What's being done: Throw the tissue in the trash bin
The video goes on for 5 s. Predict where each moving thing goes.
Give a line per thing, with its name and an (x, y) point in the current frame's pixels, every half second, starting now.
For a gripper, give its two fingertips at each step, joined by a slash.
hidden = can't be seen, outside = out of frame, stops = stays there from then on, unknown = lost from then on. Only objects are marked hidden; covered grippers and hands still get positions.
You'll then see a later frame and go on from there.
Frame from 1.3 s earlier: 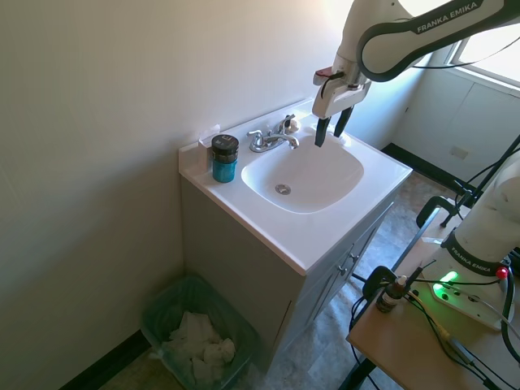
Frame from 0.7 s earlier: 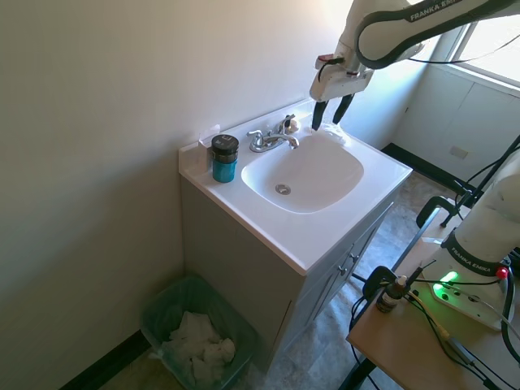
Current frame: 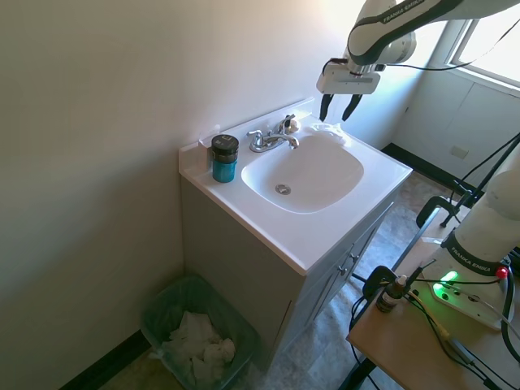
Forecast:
crumpled white tissue: (331, 133) (331, 133) (331, 133) (331, 133) (330, 133) (326, 132) (324, 126) (318, 106) (297, 94) (267, 108) (246, 143)
gripper: (344, 120)/(323, 120) (343, 126)/(323, 125) (342, 128)/(322, 126) (342, 133)/(322, 132) (339, 134)/(322, 132) (332, 134)/(323, 133) (327, 129)/(326, 129) (326, 102)/(326, 102) (295, 87)/(295, 87) (269, 107)/(269, 107) (236, 146)/(236, 146)

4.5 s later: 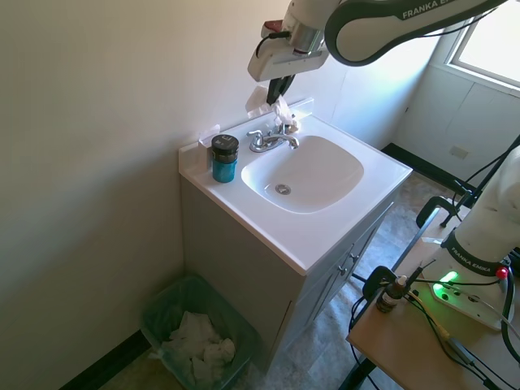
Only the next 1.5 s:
crumpled white tissue: (269, 106) (247, 141) (226, 176) (211, 200)
gripper: (270, 105)/(270, 105) (238, 143)/(238, 143) (217, 176)/(217, 176) (212, 193)/(212, 193)

